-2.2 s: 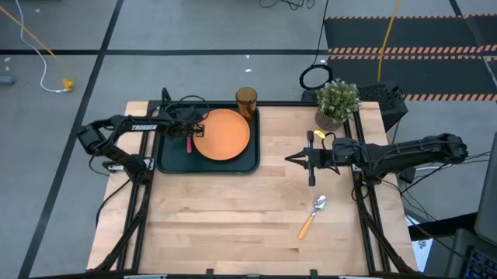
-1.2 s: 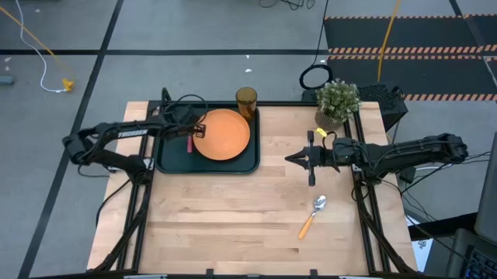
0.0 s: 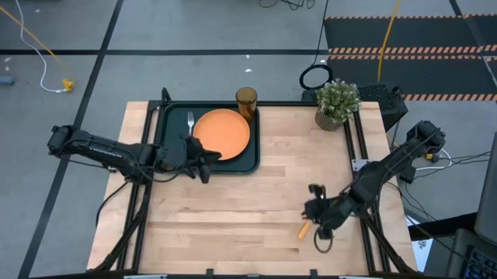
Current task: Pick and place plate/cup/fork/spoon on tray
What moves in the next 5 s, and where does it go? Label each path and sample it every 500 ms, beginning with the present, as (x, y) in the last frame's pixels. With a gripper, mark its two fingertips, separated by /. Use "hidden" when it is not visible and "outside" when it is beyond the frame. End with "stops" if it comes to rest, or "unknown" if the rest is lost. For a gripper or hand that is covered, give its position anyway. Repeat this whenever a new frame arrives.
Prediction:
spoon with orange handle: (313, 215) (313, 215) (314, 216) (314, 217) (303, 214) (296, 206) (289, 197) (284, 193) stops
robot's left gripper: (221, 154)/(222, 155) (225, 169)/(226, 171) (237, 184)/(237, 186) (239, 183)/(239, 185) (238, 179)/(238, 182) (239, 173)/(241, 184) (243, 176)/(245, 187) (260, 184)/(262, 198) (265, 185)/(266, 201) (265, 191)/(265, 196) (267, 191)/(267, 193)
robot's right gripper: (302, 217)/(302, 215) (314, 222)/(309, 214) (317, 217)/(310, 211) (314, 214)/(313, 214) (300, 215)/(300, 215) (287, 205)/(287, 205) (286, 199)/(286, 199) (282, 190)/(282, 190) stops

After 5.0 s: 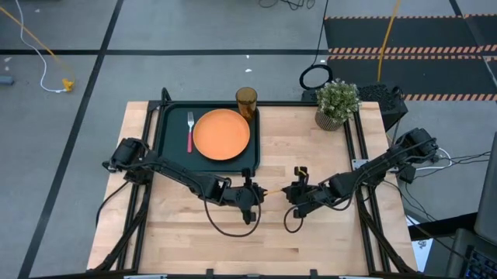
spoon with orange handle: (283, 190) (284, 199) (284, 209) (285, 215) (285, 204) (284, 186) (282, 173) (282, 173) (280, 166) (278, 163) (277, 163)
robot's left gripper: (267, 191)/(267, 193) (270, 197)/(270, 198) (271, 206)/(271, 207) (271, 213)/(270, 214) (269, 202)/(268, 210) (256, 183)/(258, 195) (270, 176)/(274, 194) (272, 170)/(276, 183) (276, 166)/(279, 183) (274, 162)/(276, 173) (274, 162)/(276, 169)
robot's right gripper: (282, 189)/(282, 189) (283, 197)/(283, 194) (284, 218)/(282, 211) (286, 220)/(285, 217) (285, 212)/(285, 212) (281, 176)/(281, 175) (280, 172)/(280, 172) (282, 170)/(282, 170) (282, 161)/(282, 161) (277, 159)/(278, 159) (276, 161)/(276, 161)

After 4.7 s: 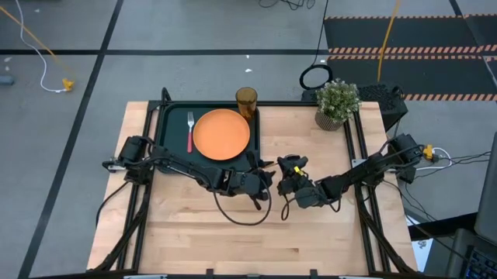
spoon with orange handle: (278, 163) (277, 163) (276, 164) (276, 164) (276, 164) (275, 164) (262, 161) (235, 152) (209, 145) (190, 141) (182, 139)
robot's left gripper: (274, 162)/(275, 171) (274, 161)/(276, 169) (273, 161)/(274, 167) (272, 160)/(274, 166) (273, 162)/(274, 164) (273, 163)/(274, 166) (265, 159)/(266, 162) (237, 151)/(238, 153) (201, 144)/(203, 146) (183, 138)/(185, 140) (174, 139)/(177, 140)
robot's right gripper: (277, 159)/(278, 159) (275, 162)/(275, 161) (275, 162)/(275, 162) (275, 162)/(275, 162) (275, 162)/(275, 162) (274, 164)/(275, 161) (272, 170)/(274, 164) (273, 172)/(276, 165) (273, 171)/(276, 165) (275, 169)/(278, 163) (278, 167)/(281, 161)

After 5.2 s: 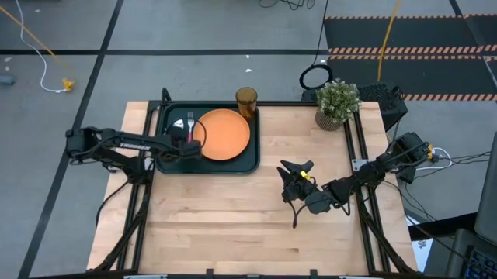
robot's left gripper: (177, 138)/(179, 138) (176, 136)/(178, 136) (177, 135)/(179, 135) (176, 135)/(180, 136) (176, 135)/(181, 135) (174, 144)/(178, 145) (176, 151)/(180, 152) (173, 147)/(178, 148) (173, 145)/(177, 146) (176, 144)/(180, 145) (175, 139)/(179, 139)

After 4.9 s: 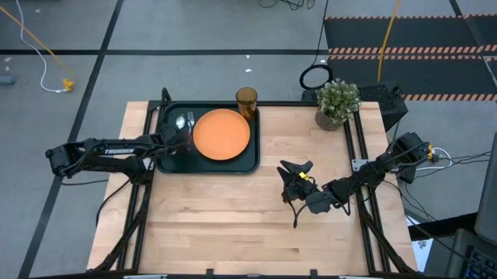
robot's left gripper: (176, 140)/(180, 140) (179, 135)/(183, 135) (189, 137)/(193, 139) (178, 157)/(180, 158) (173, 159)/(173, 159) (176, 154)/(176, 154) (176, 154)/(176, 154) (175, 154)/(176, 154) (174, 154)/(174, 154) (179, 151)/(179, 151) (180, 145)/(180, 145)

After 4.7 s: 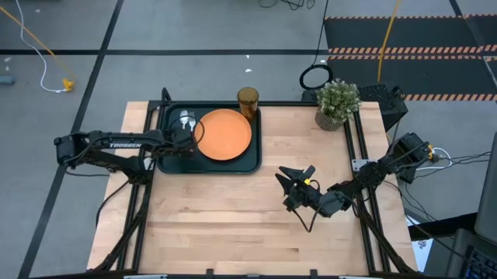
robot's left gripper: (180, 147)/(180, 147) (191, 143)/(191, 143) (209, 137)/(209, 137) (214, 158)/(214, 158) (211, 164)/(211, 165) stops
robot's right gripper: (276, 173)/(280, 167) (276, 173)/(280, 167) (277, 165)/(278, 165) (293, 164)/(293, 164) (304, 176)/(304, 176) (303, 180)/(303, 180) (301, 168)/(301, 168) (303, 169)/(303, 169) (308, 169)/(308, 169) (315, 167)/(315, 167) (313, 164)/(313, 164)

